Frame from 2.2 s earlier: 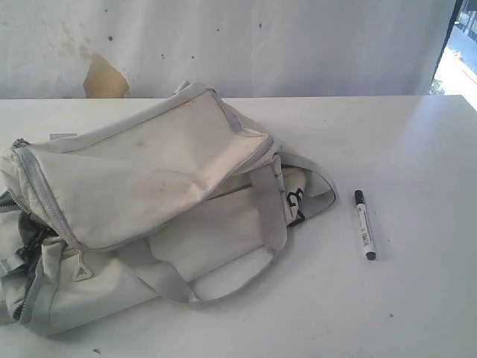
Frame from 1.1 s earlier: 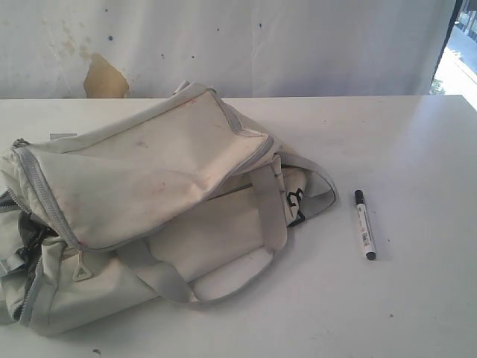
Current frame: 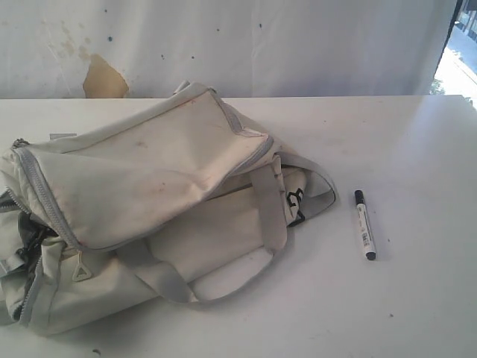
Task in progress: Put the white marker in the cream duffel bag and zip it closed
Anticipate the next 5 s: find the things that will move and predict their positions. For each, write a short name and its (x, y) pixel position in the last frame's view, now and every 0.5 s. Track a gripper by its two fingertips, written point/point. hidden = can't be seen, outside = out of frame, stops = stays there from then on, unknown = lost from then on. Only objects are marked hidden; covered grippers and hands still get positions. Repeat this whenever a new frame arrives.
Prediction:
robot's left gripper: outside outside outside/(5, 141) outside/(46, 107) (3, 148)/(56, 128) (15, 140)/(57, 125) (34, 122)/(36, 122) (24, 107)/(25, 107) (32, 111)/(33, 111) (33, 117)/(34, 117) (33, 120)/(34, 120)
robot's right gripper: outside (348, 161)/(393, 158) (264, 162)/(302, 163) (243, 167)/(279, 167) (241, 179)/(276, 178) (239, 180)/(274, 180) (240, 174)/(275, 175) (200, 140)/(230, 136) (111, 114)/(138, 103) (75, 134)/(97, 106) (72, 141)/(88, 115)

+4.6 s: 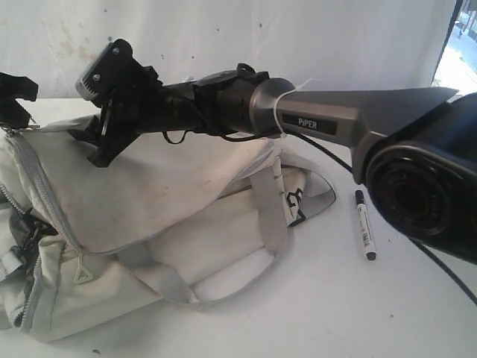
cream duffel bag: (143, 207) (143, 209) (143, 210) (143, 211) (144, 213) (146, 214) stops
robot's left gripper: (33, 119)/(34, 119) (33, 120)/(34, 121) (44, 125)/(45, 125) (42, 133)/(43, 133) (32, 142)/(32, 142) (53, 186)/(53, 187) (69, 235)/(69, 235) (61, 230)/(79, 239) outside/(35, 187) outside/(24, 166) outside/(42, 161)
robot's right gripper: (71, 136)/(92, 105) (73, 142)/(88, 116) (65, 148)/(85, 114) (80, 129)/(80, 128) (84, 133)/(84, 133) (91, 139)/(91, 139) (97, 151)/(97, 151) (102, 141)/(106, 137) (128, 150)/(140, 139) (165, 179)/(175, 169) (97, 223)/(127, 214)

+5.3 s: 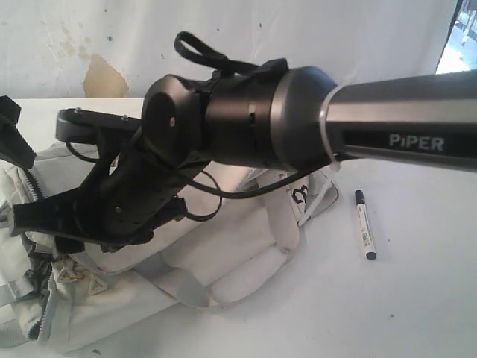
robot's left gripper: outside/(42, 159) outside/(36, 162) outside/(33, 164) outside/(33, 164) outside/(32, 164) outside/(37, 166) (3, 192)/(54, 167) (25, 194)/(55, 177) (43, 179)/(46, 178) (29, 175)/(31, 172) (20, 172)/(23, 170)
robot's right gripper: (54, 253)/(102, 247) (10, 276)/(61, 268) (22, 289)/(68, 282) (31, 270)/(75, 262) (39, 266)/(76, 258) (59, 281)/(61, 280) (63, 288)/(65, 287) (63, 287)/(65, 286) (68, 285)/(70, 284) (127, 286)/(128, 285) (175, 260)/(176, 259)

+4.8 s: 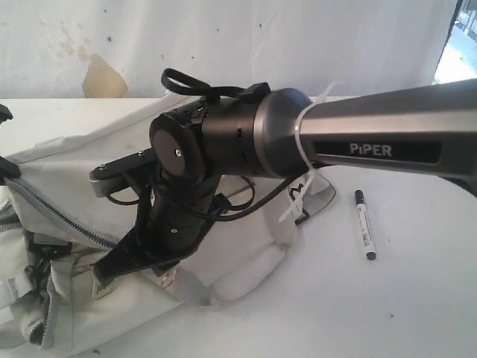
robot's left gripper: (21, 172)/(23, 169) (24, 176)/(26, 174) (15, 176)/(57, 144) (32, 174)/(48, 180) (87, 199)/(88, 233) (124, 190)/(126, 233) (133, 200)/(134, 244) (131, 221)/(129, 247) (130, 230)/(130, 233) (115, 219)/(115, 221) (108, 223)/(108, 225)
robot's right gripper: (159, 275)/(161, 274) (203, 233)/(204, 233) (193, 237)/(195, 236) (191, 240)/(192, 239) (190, 241)/(192, 240) (188, 237)/(189, 236) (185, 233)/(186, 232) (184, 233)/(186, 232) (184, 233)/(186, 232) (208, 222)/(209, 222) (253, 184)/(254, 183)

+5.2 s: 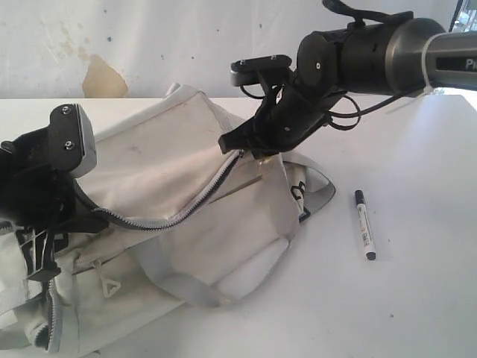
cream duffel bag: (146, 214) (146, 213) (147, 214) (147, 215) (147, 215) (147, 215) (144, 208) (140, 196) (136, 190) (134, 193) (134, 194)
robot's left gripper: (110, 222)/(110, 224) (112, 220)/(112, 222) (115, 219)/(115, 221) (116, 220)/(116, 222) (115, 217)/(117, 229) (115, 195)/(122, 242) (131, 176)/(131, 177) (110, 51)/(111, 52) (80, 45)/(81, 45) (71, 58)/(73, 58) (70, 58)/(72, 58)
robot's right gripper: (257, 158)/(258, 157) (267, 136)/(268, 135) (290, 142)/(291, 142) (292, 155)/(300, 154) (277, 147)/(313, 143) (292, 144)/(319, 141) (318, 169)/(337, 166) (334, 206)/(354, 203) (332, 203)/(352, 200) (335, 194)/(367, 192) (343, 199)/(386, 198)

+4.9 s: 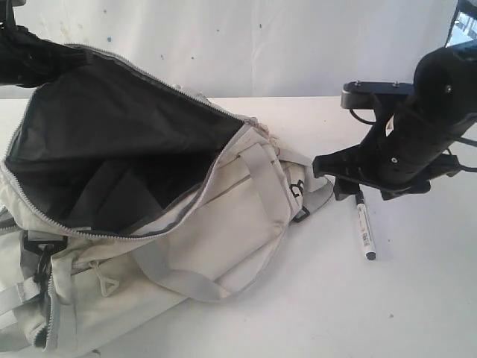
white marker with black cap: (365, 225) (365, 225) (365, 225) (360, 219) (337, 190) (313, 161) (264, 152) (202, 154) (162, 146) (173, 139) hidden
robot's right gripper: (337, 193)/(381, 193) (350, 192)/(381, 193) (343, 210)/(372, 209) (348, 220)/(368, 219) (354, 220)/(364, 220) (325, 157)/(335, 158) (256, 154)/(265, 157) (198, 154)/(206, 159) (156, 147)/(162, 155) (167, 137)/(173, 147) (153, 127)/(178, 166)

